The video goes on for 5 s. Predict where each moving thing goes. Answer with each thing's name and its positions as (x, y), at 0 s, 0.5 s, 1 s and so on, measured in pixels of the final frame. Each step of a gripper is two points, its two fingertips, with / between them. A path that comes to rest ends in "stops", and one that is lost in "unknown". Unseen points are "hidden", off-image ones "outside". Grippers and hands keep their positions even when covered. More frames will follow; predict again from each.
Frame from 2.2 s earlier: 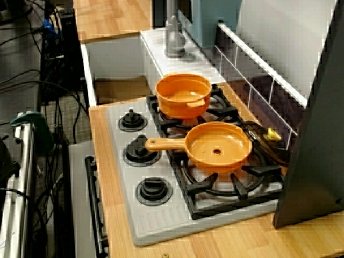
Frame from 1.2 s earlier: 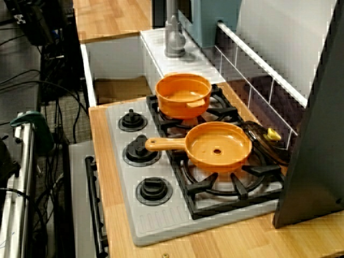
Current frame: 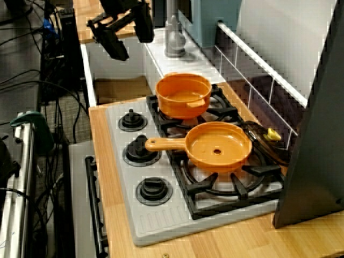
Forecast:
orange pot: (183, 96) (183, 96) (183, 96) (183, 96) (184, 95) (186, 95) (187, 95) (179, 87) (169, 74) (155, 67) (141, 60)
black robot gripper: (123, 59)/(147, 41) (134, 74)/(157, 56) (142, 86)/(164, 67) (147, 91)/(169, 73) (151, 96)/(172, 77) (155, 100)/(176, 82) (157, 103)/(173, 89) (159, 100)/(166, 92) (151, 87)/(157, 78) (135, 76)/(141, 68) (120, 65)/(125, 58)

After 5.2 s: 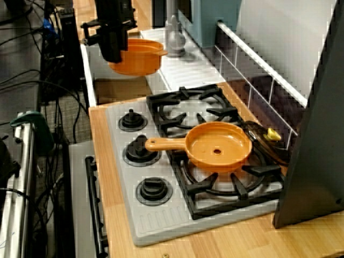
orange pot: (135, 57) (131, 51) (133, 47) (134, 45) (139, 47) (145, 48) (153, 49) (167, 55) (180, 65) (188, 72) (188, 77)
black robot gripper: (113, 61)/(119, 54) (107, 49)/(112, 43) (110, 40)/(116, 35) (113, 37)/(119, 33) (119, 43)/(126, 38) (125, 50)/(132, 42) (134, 60)/(141, 52) (151, 68)/(157, 59) (164, 78)/(170, 69) (174, 84)/(180, 75) (174, 89)/(180, 79)

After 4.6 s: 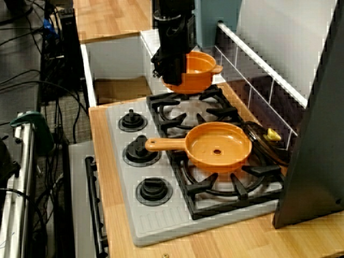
orange pot: (189, 73) (187, 78) (184, 88) (182, 94) stops
black robot gripper: (175, 85)/(181, 75) (174, 91)/(180, 81) (168, 99)/(176, 88) (155, 97)/(170, 84) (146, 99)/(164, 82) (144, 116)/(159, 95) (142, 132)/(154, 108) (150, 140)/(162, 114) (152, 142)/(163, 117) stops

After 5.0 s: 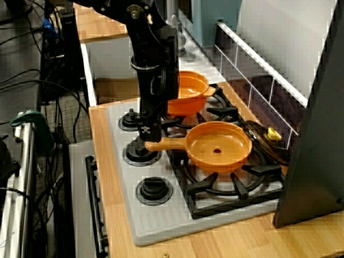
black robot gripper: (153, 142)/(164, 116) (152, 142)/(163, 117) (153, 142)/(164, 116) (155, 147)/(166, 121) (163, 160)/(174, 133) (168, 161)/(178, 135) (174, 162)/(182, 136) (176, 163)/(183, 137) (176, 162)/(183, 137) (175, 161)/(181, 139) (175, 156)/(178, 145)

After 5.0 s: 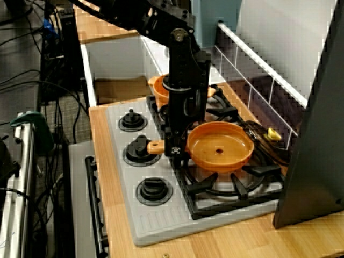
orange frying pan: (214, 146) (212, 144) (202, 141) (196, 139) (192, 138) (191, 135) (189, 132) (190, 129) (192, 126) (197, 132) (201, 139)
black robot gripper: (175, 156)/(178, 145) (174, 153)/(177, 142) (162, 147)/(165, 136) (156, 143)/(159, 133) (152, 140)/(156, 131) (150, 136)/(155, 127) (149, 132)/(153, 123) (149, 127)/(154, 119) (152, 125)/(156, 117) (157, 130)/(161, 122) (160, 139)/(164, 130)

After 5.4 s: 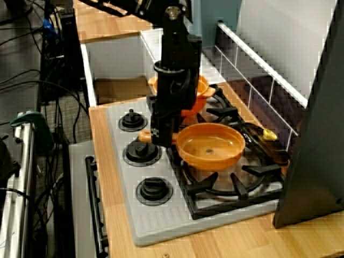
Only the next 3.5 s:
black robot gripper: (162, 146)/(167, 136) (164, 150)/(168, 140) (163, 153)/(172, 135) (156, 150)/(171, 129) (150, 137)/(165, 116) (145, 123)/(159, 102) (152, 112)/(164, 91) (162, 111)/(176, 89)

